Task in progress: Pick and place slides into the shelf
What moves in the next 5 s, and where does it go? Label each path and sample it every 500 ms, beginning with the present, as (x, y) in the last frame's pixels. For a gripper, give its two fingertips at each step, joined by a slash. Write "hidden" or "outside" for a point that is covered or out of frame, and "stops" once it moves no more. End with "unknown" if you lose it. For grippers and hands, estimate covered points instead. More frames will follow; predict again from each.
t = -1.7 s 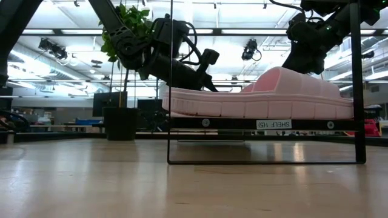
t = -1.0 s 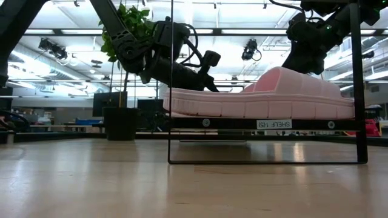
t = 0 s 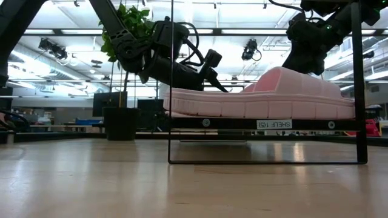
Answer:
robot's left gripper: (220, 102)/(226, 92) (222, 99)/(228, 89) (215, 95)/(222, 86) (199, 96)/(208, 89) (181, 74)/(188, 70) (147, 63)/(147, 62) (135, 56)/(134, 56) (126, 30)/(125, 30) (116, 26)/(116, 25) (110, 40)/(110, 40) (105, 53)/(105, 53)
robot's right gripper: (279, 73)/(282, 78) (280, 74)/(284, 79) (281, 74)/(284, 80) (281, 72)/(284, 78) (283, 65)/(284, 73) (296, 49)/(295, 51) (290, 39)/(290, 39) (288, 39)/(288, 39) (288, 38)/(288, 38) (286, 36)/(286, 36) (285, 35)/(285, 35)

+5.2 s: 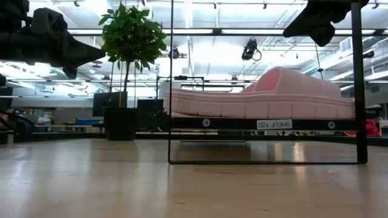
robot's left gripper: (104, 55)/(104, 55) (99, 57)/(99, 57) (99, 60)/(99, 60) (99, 61)/(99, 60) (99, 61)/(99, 60) (99, 61)/(99, 61) (99, 61)/(99, 60) (100, 60)/(99, 59) stops
robot's right gripper: (285, 35)/(285, 35) (290, 41)/(290, 41) (305, 45)/(305, 45) (305, 63)/(305, 63) (307, 61)/(307, 61) (309, 50)/(309, 50) (305, 56)/(305, 56) stops

